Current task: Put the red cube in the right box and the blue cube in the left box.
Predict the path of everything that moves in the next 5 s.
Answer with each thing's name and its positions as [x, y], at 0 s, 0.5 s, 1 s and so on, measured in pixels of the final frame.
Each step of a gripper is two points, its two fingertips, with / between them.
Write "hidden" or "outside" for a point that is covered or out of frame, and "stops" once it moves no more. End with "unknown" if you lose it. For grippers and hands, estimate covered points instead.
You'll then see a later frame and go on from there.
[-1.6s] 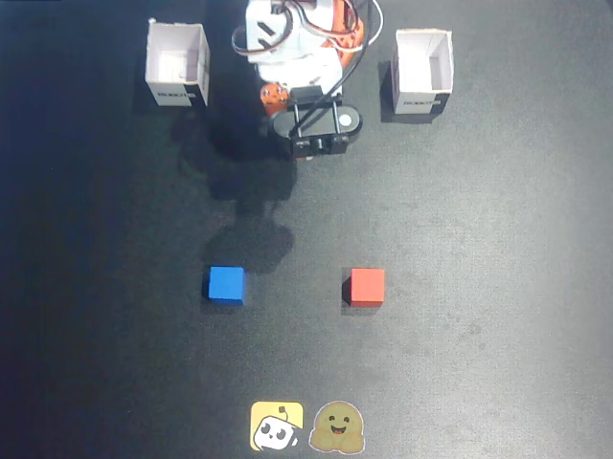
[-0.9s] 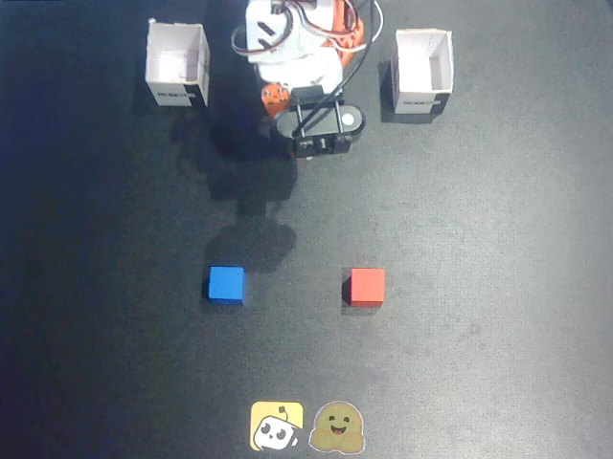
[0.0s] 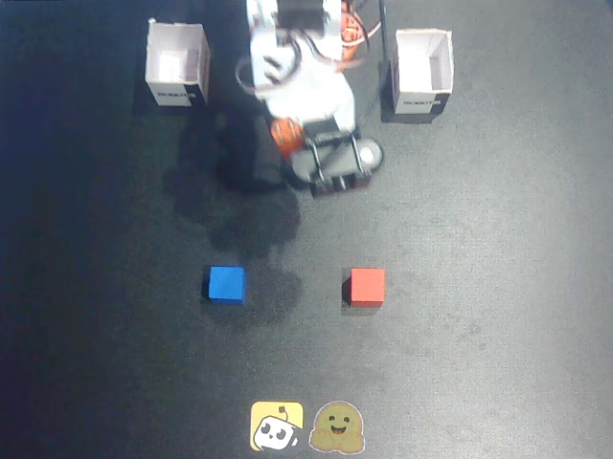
red cube: [367, 287] [367, 287] [367, 287] [367, 287] [367, 287] [367, 287] [358, 283] [314, 261] [270, 239] [218, 184] [172, 119]
gripper: [317, 184]/[317, 184] [360, 228]/[344, 232] [379, 252]/[345, 258] [396, 269]/[357, 273] [395, 275]/[351, 279] [390, 279]/[346, 281] [392, 288]/[357, 289] [386, 286]/[360, 286] [324, 269]/[296, 266] [227, 196]/[200, 186] [192, 143]/[168, 128]

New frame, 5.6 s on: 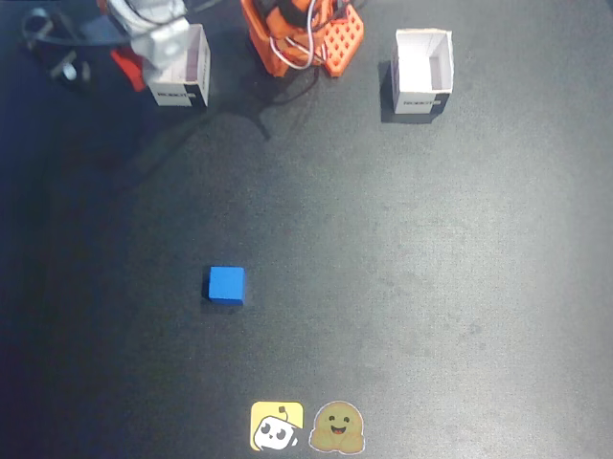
red cube: [134, 66] [150, 41] [164, 41] [183, 65] hidden hidden [183, 76] stops
gripper: [147, 77]/[131, 55] [157, 52]/[146, 29] [164, 50]/[156, 26] [164, 50]/[154, 16] [152, 63]/[144, 48] [211, 134]/[209, 133] [282, 159]/[281, 159] [289, 175]/[289, 175] [283, 181]/[283, 181] [251, 212]/[249, 212] [242, 247]/[223, 244]

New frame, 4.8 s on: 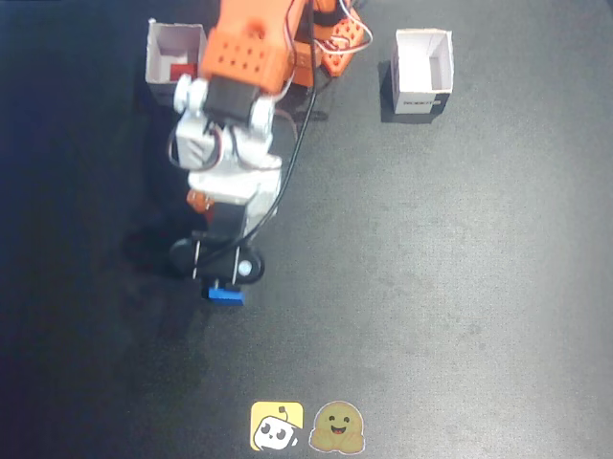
blue cube: [226, 285] [226, 285] [226, 285] [226, 285] [226, 285] [226, 285] [228, 284] [228, 281] [241, 255] [289, 216] [342, 185]
gripper: [246, 237]/[237, 236] [228, 260]/[205, 255] [265, 278]/[233, 274] [270, 290]/[228, 285] [249, 288]/[207, 280] [250, 285]/[207, 278] [251, 287]/[216, 280] [249, 286]/[222, 281] [263, 248]/[235, 243] [303, 220]/[273, 218] [356, 194]/[326, 198]

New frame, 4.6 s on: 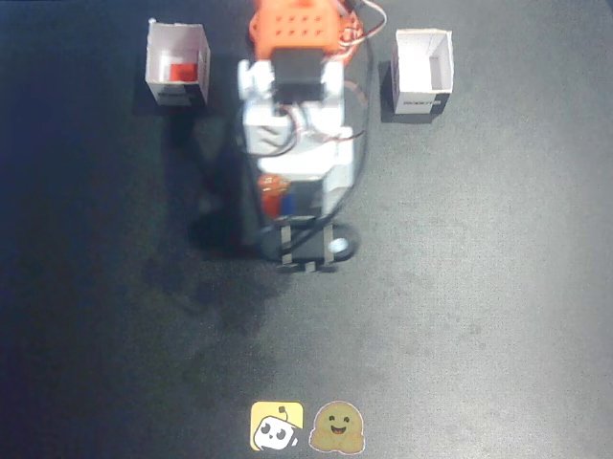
blue cube: [301, 208] [352, 179] [404, 151] [435, 103] [433, 68] [432, 51] [434, 48] [434, 56] [429, 82] stops
gripper: [316, 216]/[286, 215] [365, 189]/[335, 195] [414, 143]/[388, 156] [441, 92]/[420, 111] [435, 54]/[417, 75] [431, 37]/[417, 60] [433, 35]/[421, 58] [438, 35]/[425, 61] [438, 41]/[429, 56] [442, 63]/[442, 63] [453, 88]/[453, 88]

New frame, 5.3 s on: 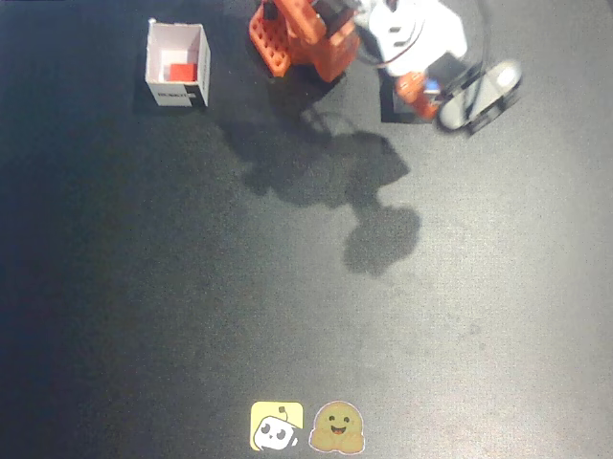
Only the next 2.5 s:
gripper: [436, 115]/[436, 115] [355, 148]/[355, 148] [313, 142]/[313, 142] [309, 146]/[309, 146] [310, 155]/[310, 155] [307, 156]/[307, 156]

